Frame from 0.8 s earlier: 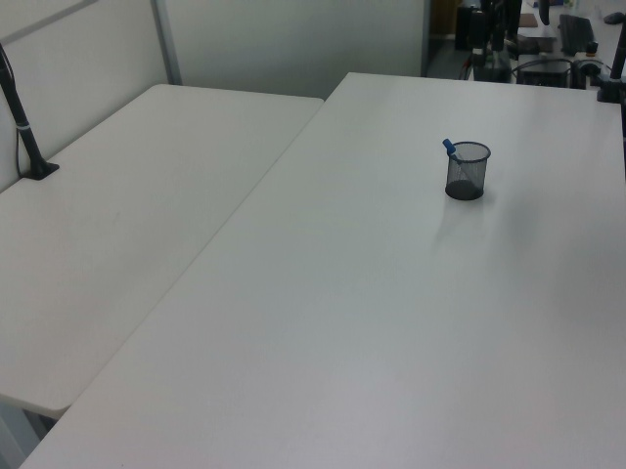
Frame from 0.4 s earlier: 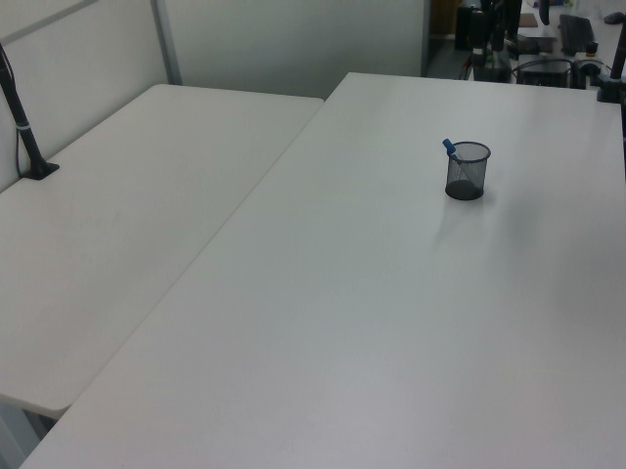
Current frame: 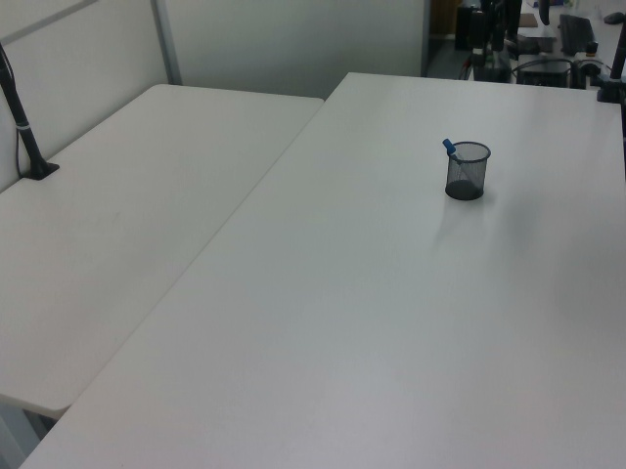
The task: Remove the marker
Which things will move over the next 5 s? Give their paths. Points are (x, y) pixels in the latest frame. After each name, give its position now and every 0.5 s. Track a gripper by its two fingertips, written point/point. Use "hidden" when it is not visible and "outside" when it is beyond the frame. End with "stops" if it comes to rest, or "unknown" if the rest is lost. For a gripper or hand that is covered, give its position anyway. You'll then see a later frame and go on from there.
gripper: (496, 51)/(479, 66) (496, 51)/(479, 66) (495, 54)/(478, 69) (484, 82)/(469, 98) (461, 116)/(448, 132) (456, 130)/(449, 143) (449, 134)/(443, 145) (447, 140)/(441, 152) (446, 145)/(444, 151) (446, 145)/(444, 149) (442, 128)/(441, 131)

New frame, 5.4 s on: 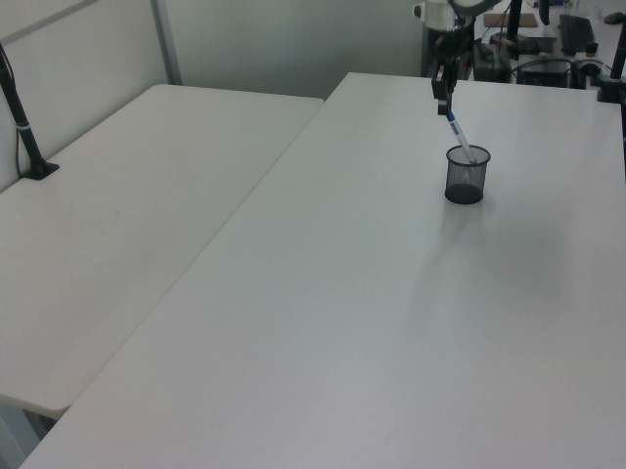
blue and white marker: (462, 139) (480, 116) (488, 126) (489, 162) (497, 198) (491, 214) (483, 227) stops
gripper: (445, 110)/(443, 114) (465, 80)/(463, 82) (471, 95)/(470, 96) (461, 144)/(460, 146) (468, 178)/(468, 181) (457, 199)/(456, 204) (452, 202)/(449, 212) (446, 150)/(434, 171) (467, 81)/(449, 98) (477, 64)/(457, 78) (480, 58)/(459, 71)

